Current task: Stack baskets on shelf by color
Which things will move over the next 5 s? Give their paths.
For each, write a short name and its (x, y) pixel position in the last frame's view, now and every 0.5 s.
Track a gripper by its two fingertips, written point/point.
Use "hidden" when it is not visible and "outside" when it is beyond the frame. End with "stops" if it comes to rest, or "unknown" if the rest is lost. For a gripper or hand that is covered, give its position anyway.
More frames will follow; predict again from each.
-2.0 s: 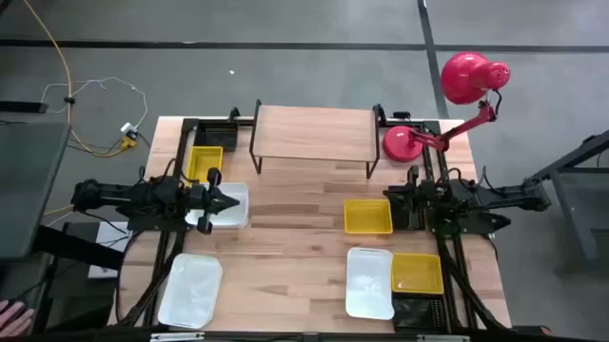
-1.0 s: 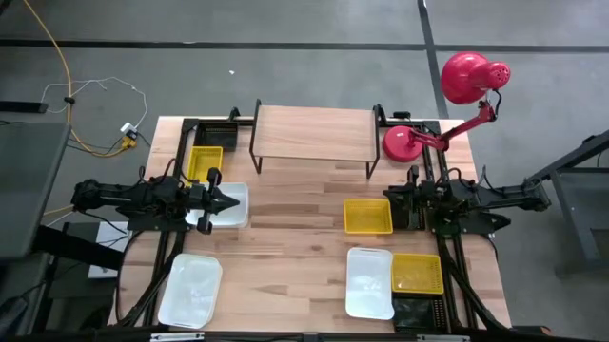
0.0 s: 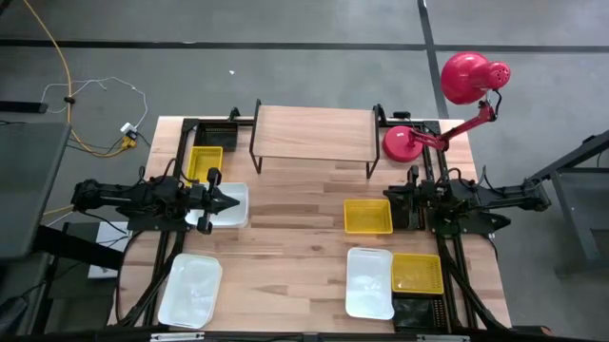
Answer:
robot's right gripper: (382, 193)/(382, 193) (382, 193)/(382, 193) (382, 193)/(382, 193) (382, 193)/(382, 193) (382, 193)/(382, 193) (382, 193)/(382, 193) (395, 192)/(395, 192) (380, 221)/(378, 211) (405, 237)/(408, 228) stops

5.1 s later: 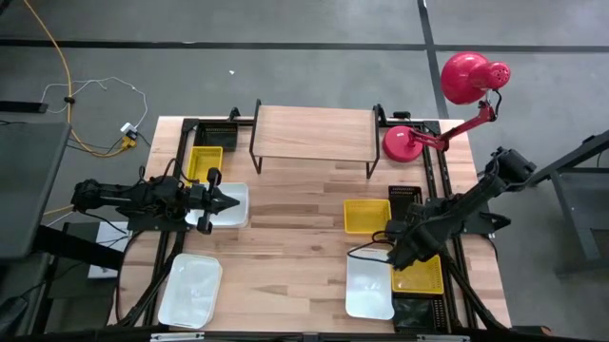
black plastic basket: (406, 208) (406, 208) (380, 208) (355, 207) (336, 201) (346, 169) (356, 138) (359, 127) (359, 130) stops
robot's right gripper: (402, 236)/(405, 225) (403, 230)/(405, 224) (408, 227)/(408, 227) (384, 244)/(384, 244) (344, 208)/(344, 208) (350, 166)/(350, 166) (355, 153)/(355, 153) (356, 153)/(356, 153) (355, 152)/(355, 152) (354, 152)/(354, 148) (352, 154)/(352, 147)

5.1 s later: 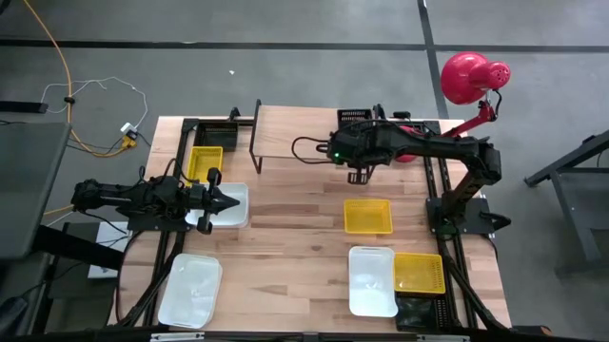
robot's left gripper: (239, 203)/(239, 203) (239, 203)/(239, 203) (239, 203)/(239, 203) (239, 203)/(239, 203) (236, 199)/(236, 199) (231, 193)/(231, 193) (233, 167)/(234, 170) (223, 134)/(232, 140) (224, 131)/(234, 134) (223, 137)/(233, 139) (229, 139)/(238, 141)
robot's right gripper: (353, 155)/(353, 148) (357, 168)/(358, 160) (363, 216)/(363, 208) (366, 208)/(366, 199) (355, 215)/(355, 206) (358, 205)/(359, 197) (375, 180)/(378, 172) stops

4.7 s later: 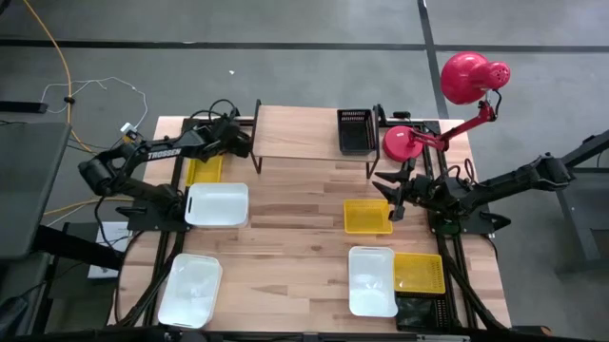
black plastic basket: (216, 136) (216, 136) (216, 136) (216, 136) (216, 136) (218, 136) (218, 136) (219, 132) (250, 124) (289, 115) (325, 112)
robot's left gripper: (225, 140)/(235, 142) (229, 137)/(239, 139) (224, 134)/(234, 136) (229, 134)/(239, 136) (236, 133)/(245, 135) (237, 137)/(247, 139) (240, 137)/(244, 138) (236, 134)/(237, 134) (233, 105)/(233, 105) (270, 102)/(270, 102) (329, 128)/(329, 128)

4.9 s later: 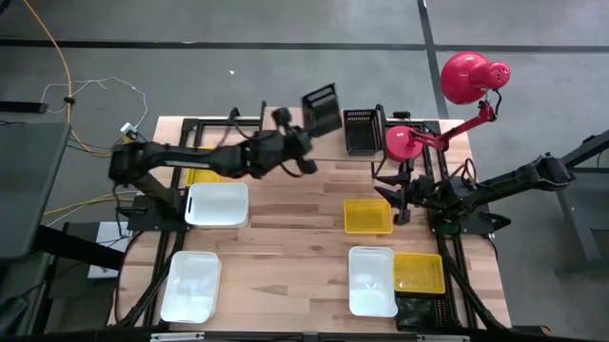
black plastic basket: (322, 110) (336, 118) (351, 125) (355, 127) (354, 126) (354, 126) (354, 126) (354, 127) (355, 127) (358, 127) (361, 127)
robot's left gripper: (319, 126)/(319, 126) (355, 139)/(355, 139) (355, 142)/(355, 142) (353, 136)/(353, 138) (354, 135)/(357, 145) (358, 131)/(359, 132) (354, 132)/(354, 132) (332, 119)/(332, 119) (331, 118)/(331, 118) (334, 116)/(334, 116) (341, 114)/(341, 114)

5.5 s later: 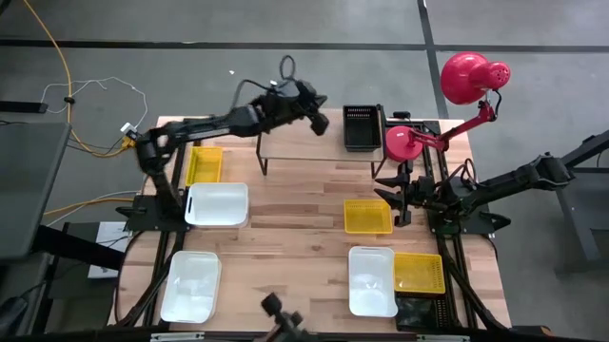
robot's left gripper: (325, 99)/(325, 99) (286, 151)/(286, 151) (257, 168)/(257, 168) stops
robot's right gripper: (374, 189)/(375, 181) (374, 190)/(374, 182) (373, 189)/(374, 181) (370, 210)/(368, 202) (389, 283)/(388, 276) (399, 325)/(404, 319) (398, 329)/(404, 325) (392, 322)/(399, 318) stops

